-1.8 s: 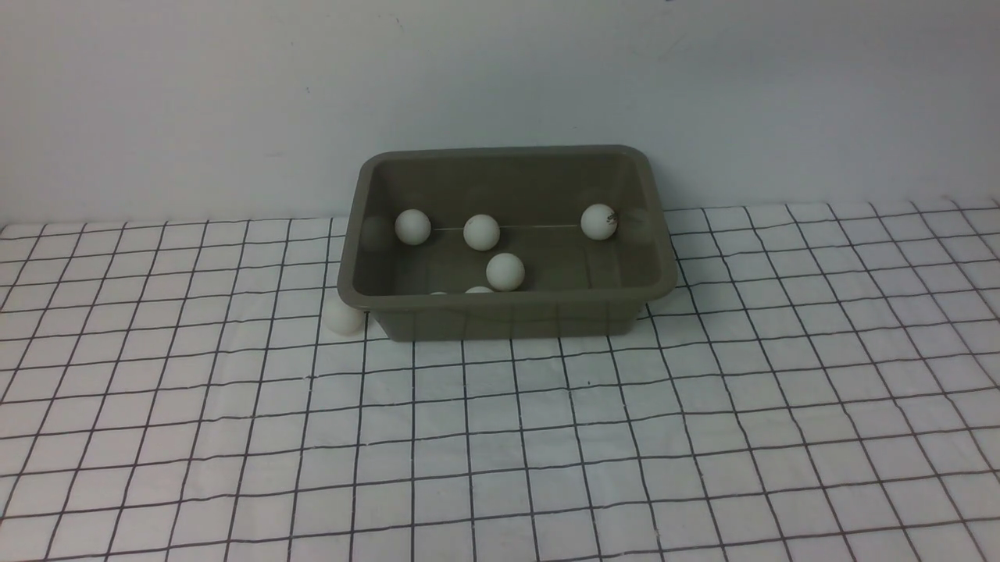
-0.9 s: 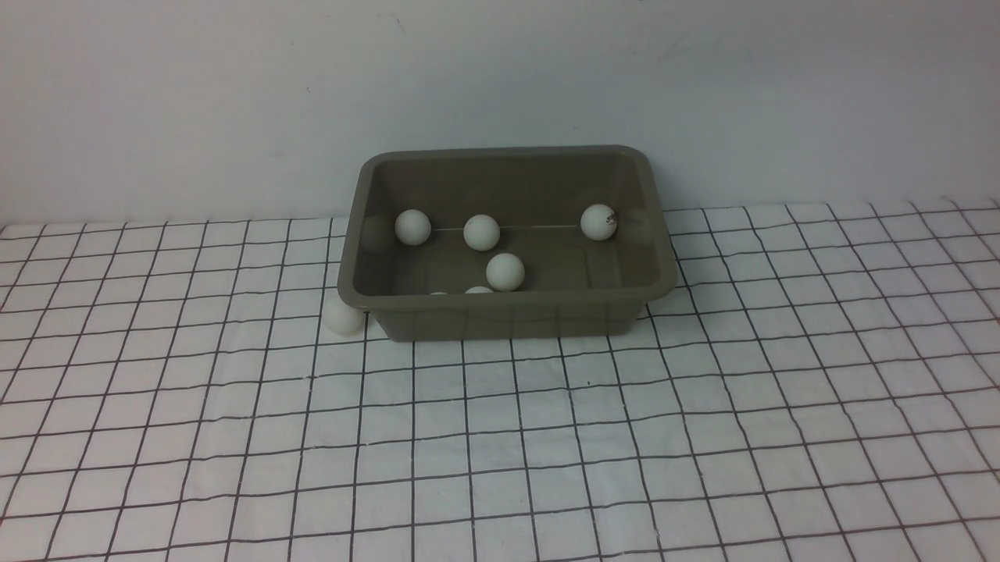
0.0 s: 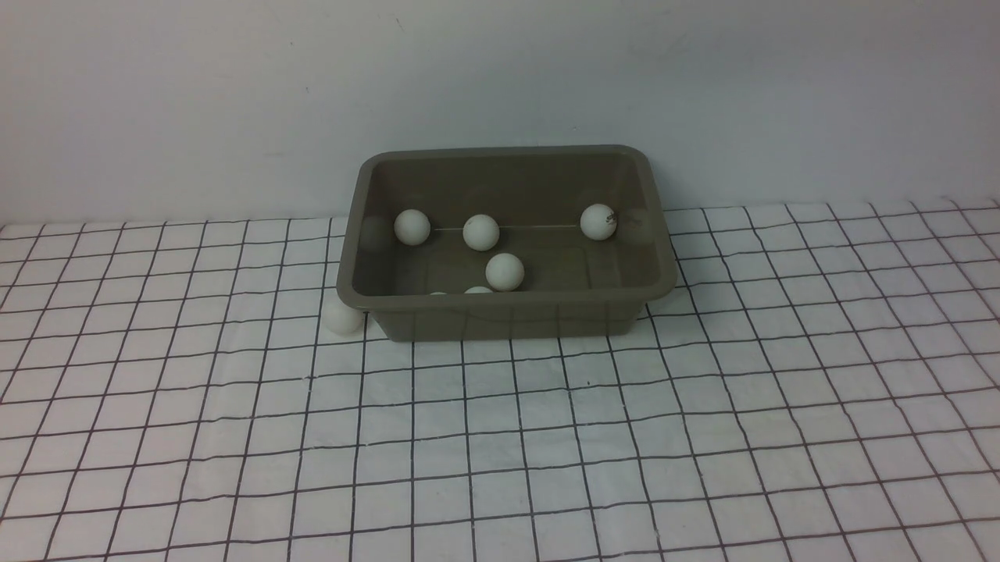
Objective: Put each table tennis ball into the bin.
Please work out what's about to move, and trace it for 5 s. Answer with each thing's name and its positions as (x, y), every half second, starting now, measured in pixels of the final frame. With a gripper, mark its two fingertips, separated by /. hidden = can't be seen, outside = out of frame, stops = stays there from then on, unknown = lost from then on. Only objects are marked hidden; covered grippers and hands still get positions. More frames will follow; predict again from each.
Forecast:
robot's left gripper: outside outside outside outside outside (27, 64)/(31, 65) (80, 269)/(84, 269) (199, 300)/(202, 300) (176, 297)/(178, 298) (223, 321)/(225, 322) (243, 323)/(247, 328)

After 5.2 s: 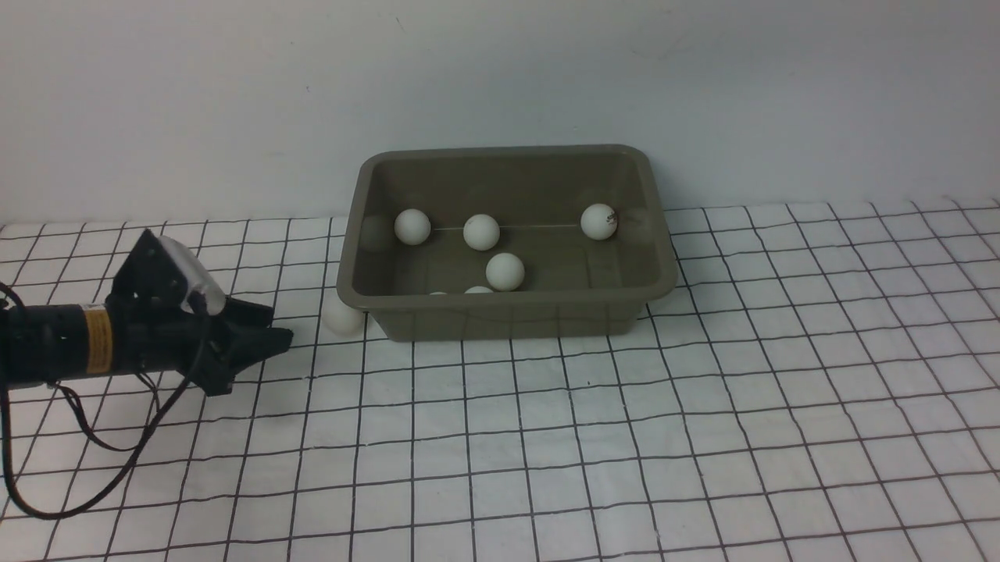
white table tennis ball: (342, 315) (342, 315) (342, 315) (342, 315) (342, 315) (342, 314) (311, 296) (312, 250) (402, 217) (434, 231) (447, 249)
robot's left gripper: (274, 324)/(288, 342) (286, 309)/(319, 341) (312, 311)/(346, 342) (315, 311)/(349, 341) (331, 307)/(367, 336) (336, 314)/(358, 331) (324, 308)/(347, 323) (291, 225)/(314, 244) (422, 226)/(450, 244) (420, 226)/(452, 243) (425, 164)/(436, 170)

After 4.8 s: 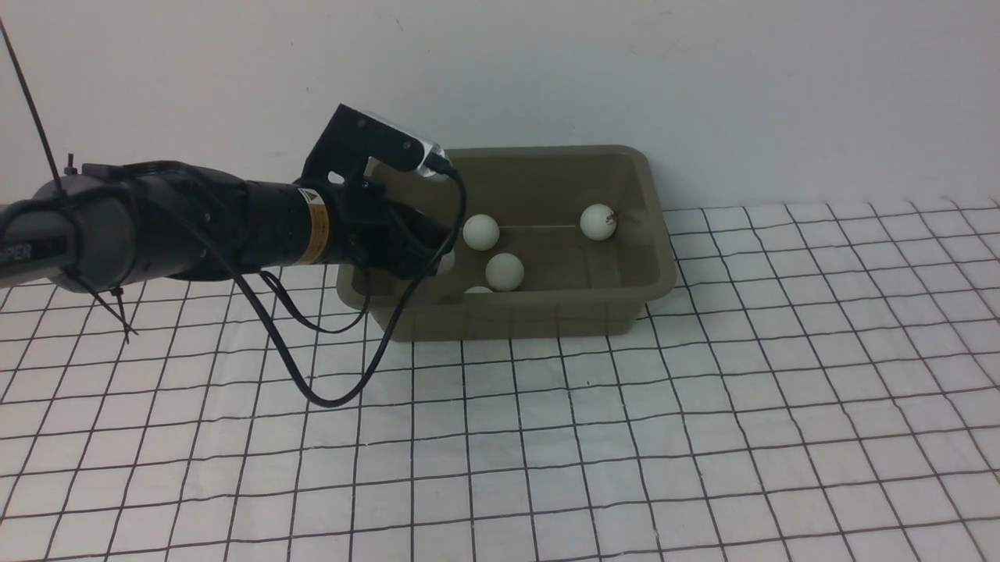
white table tennis ball: (437, 258) (461, 236) (484, 232) (505, 231) (518, 232) stops
white table tennis ball: (481, 233) (499, 233) (524, 231) (552, 230) stops
robot's left gripper: (418, 231)/(454, 248) (422, 33)/(422, 33) (478, 72)/(478, 72) (431, 61)/(431, 61) (15, 160)/(15, 160) outside outside outside outside (31, 538)/(31, 538) (40, 556)/(41, 556)

